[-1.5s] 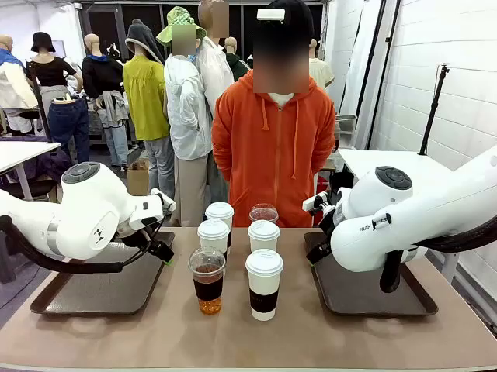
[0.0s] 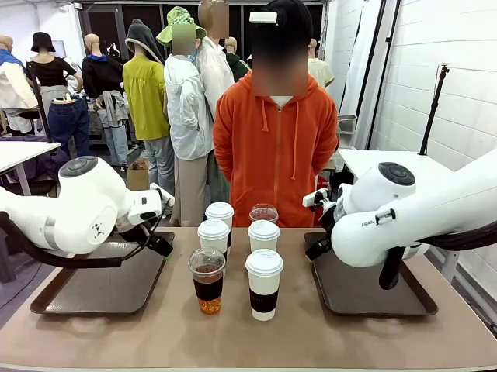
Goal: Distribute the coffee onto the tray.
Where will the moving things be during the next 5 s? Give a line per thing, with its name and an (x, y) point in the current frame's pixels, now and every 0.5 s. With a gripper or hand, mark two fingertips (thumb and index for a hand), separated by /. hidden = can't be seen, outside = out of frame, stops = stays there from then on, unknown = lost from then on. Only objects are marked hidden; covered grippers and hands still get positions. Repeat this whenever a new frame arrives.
white lidded paper cup with dark sleeve: (214, 249) (214, 249) (214, 249) (214, 249) (214, 249) (214, 249) (214, 249) (214, 249) (214, 249) (214, 248) (205, 241)
hand on the left: outside outside outside outside outside outside outside (212, 210)/(205, 218) (204, 195)/(193, 200) (226, 218)/(203, 231) (221, 215)/(196, 230)
robot's left gripper: (170, 258)/(148, 246) (159, 228)/(136, 215) (156, 218)/(132, 205) (161, 216)/(138, 205) (156, 203)/(138, 192) (164, 197)/(149, 187) stops
robot's right gripper: (331, 246)/(309, 259) (335, 222)/(314, 236) (338, 201)/(317, 215) (336, 200)/(316, 214) (335, 189)/(320, 201) (334, 192)/(322, 204) (335, 191)/(322, 202) (335, 191)/(322, 203) (336, 191)/(323, 203) (341, 189)/(328, 199) (340, 190)/(327, 198)

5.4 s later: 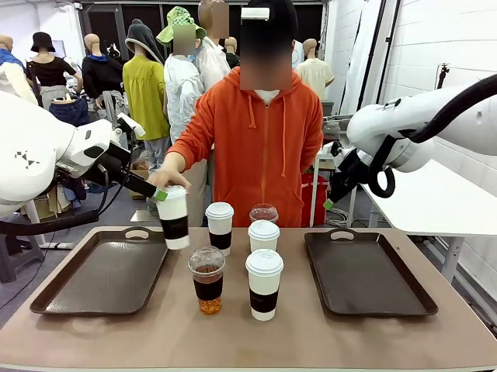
white lidded paper cup with dark sleeve: (173, 217) (110, 226) (96, 239) stops
hand on the left: (189, 188)/(161, 193) (126, 203)/(99, 207) (109, 221)/(83, 215) (161, 209)/(144, 207) (191, 208)/(180, 210) (208, 215)/(200, 221) (221, 215)/(212, 223) (226, 206)/(210, 212) (232, 197)/(208, 202) (234, 205)/(209, 211) (234, 204)/(209, 213)
robot's right gripper: (338, 198)/(326, 207) (336, 208)/(327, 218) (336, 208)/(327, 219) (334, 210)/(325, 220) (320, 216)/(315, 226) (315, 219)/(313, 230) (314, 223)/(313, 234) (314, 223)/(313, 234) (308, 223)/(307, 235) (298, 225)/(297, 238) (293, 225)/(292, 237)

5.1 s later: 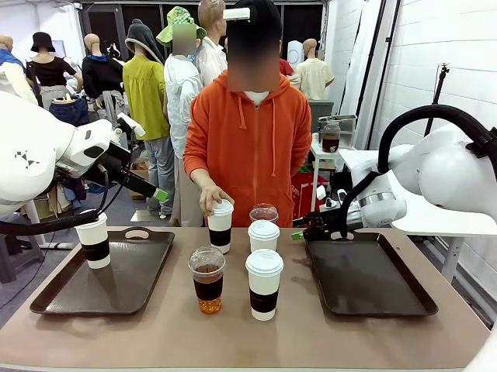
white lidded paper cup with dark sleeve: (220, 226) (169, 206) (112, 211) (109, 215) (107, 220) stops
clear plastic cup of iced coffee: (264, 229) (264, 229) (264, 229) (264, 229) (264, 229) (264, 229) (264, 229) (264, 230) (263, 230) (264, 229) (275, 208)
hand on the left: (233, 203)/(209, 212) (185, 184)/(158, 188) (125, 191)/(99, 192) (170, 198)/(152, 201) (214, 206)/(204, 210) (231, 216)/(224, 221) (229, 224)/(225, 232) (231, 224)/(227, 232) (232, 223)/(228, 232) (230, 223)/(224, 232) (222, 214)/(215, 223)
robot's right gripper: (293, 225)/(292, 236) (293, 225)/(292, 236) (287, 227)/(286, 238) (281, 225)/(280, 236) (274, 227)/(274, 238) (271, 228)/(271, 239) (267, 229)/(267, 240) (263, 230)/(263, 241) (261, 230)/(262, 239) (262, 228)/(263, 237) (273, 210)/(272, 218)

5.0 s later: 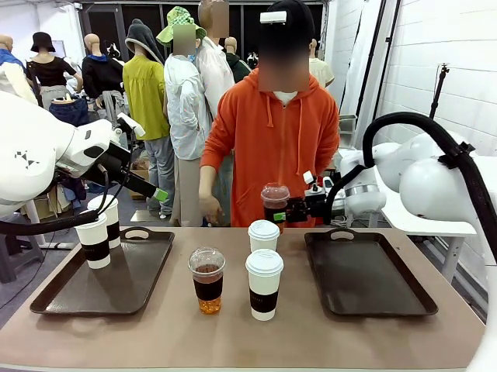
white lidded paper cup with dark sleeve: (263, 249) (263, 249) (263, 249) (263, 249) (263, 249) (264, 248) (258, 235) (238, 215) (166, 206) (109, 217) (90, 237)
clear plastic cup of iced coffee: (275, 208) (304, 204) (318, 215) (332, 226) (332, 231) (331, 234) stops
hand on the left: (222, 214)/(215, 223) (222, 199)/(210, 207) (245, 206)/(229, 212) (269, 212)/(249, 218) (274, 219)/(257, 237) (275, 229)/(265, 238) (268, 215)/(258, 223) (247, 192)/(237, 201) (183, 177)/(165, 187) (119, 188)/(95, 196) (104, 210)/(75, 216)
robot's right gripper: (273, 210)/(272, 218) (302, 204)/(302, 212) (324, 213)/(325, 222) (330, 226)/(332, 237) (329, 229)/(330, 241) (328, 234)/(328, 245) (329, 234)/(329, 246) (331, 235)/(331, 245) (342, 239)/(340, 249) (348, 243)/(345, 253) (347, 243)/(345, 252)

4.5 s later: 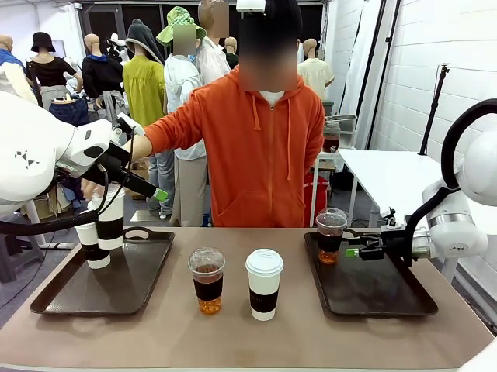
white lidded paper cup with dark sleeve: (109, 217) (90, 237) (71, 257) (67, 261) stops
white lidded paper cup with dark sleeve: (264, 284) (264, 284) (264, 284) (264, 284) (264, 284) (264, 284) (264, 284) (264, 284) (264, 284) (264, 284) (262, 268)
hand on the left: (119, 188)/(95, 196) (104, 210)/(75, 216) (90, 231)/(55, 236) (135, 231)/(110, 236) (196, 225)/(183, 232) (224, 224)/(217, 232) (226, 226)/(221, 235) (220, 228)/(215, 236) (214, 226)/(209, 235) (210, 224)/(205, 231) (209, 216)/(203, 222)
hand on the right: outside outside outside outside outside outside outside (306, 202)/(308, 211) (283, 181)/(287, 190) (260, 220)/(277, 230) (254, 247)/(279, 263)
robot's right gripper: (348, 243)/(345, 253) (347, 243)/(345, 252) (349, 238)/(347, 249) (345, 245)/(345, 257) (337, 251)/(338, 265) (329, 253)/(332, 270) (323, 259)/(327, 276) (318, 265)/(324, 283) stops

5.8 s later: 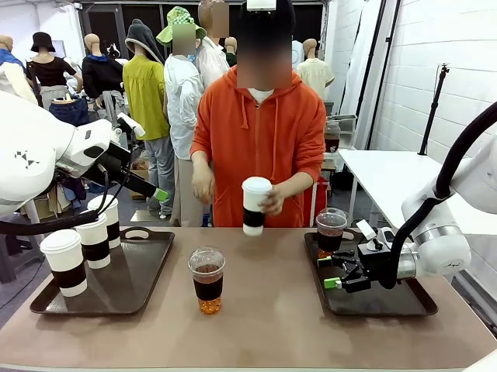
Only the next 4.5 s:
white lidded paper cup with dark sleeve: (255, 205) (258, 189) (232, 192) (176, 209) (141, 221) (138, 224) (135, 228) stops
hand on the left: (213, 195)/(207, 202) (266, 168)/(256, 183) (240, 170)/(227, 184) (189, 188)/(167, 195) (167, 200)/(143, 204) (190, 204)/(173, 209) (214, 208)/(204, 215) (224, 214)/(217, 221) (225, 221)/(220, 228) (226, 221)/(224, 229)
hand on the right: (247, 192)/(259, 203) (253, 178)/(259, 188) (252, 178)/(256, 190) (281, 208)/(286, 216) (301, 224)/(306, 231) (306, 221)/(310, 228) (311, 218)/(315, 226) stops
robot's right gripper: (318, 265)/(324, 283) (318, 265)/(324, 283) (318, 265)/(324, 283) (318, 265)/(324, 283) (318, 265)/(324, 283) (300, 262)/(305, 280) (275, 260)/(278, 278) (263, 261)/(265, 279) (263, 261)/(266, 279) (251, 261)/(251, 279)

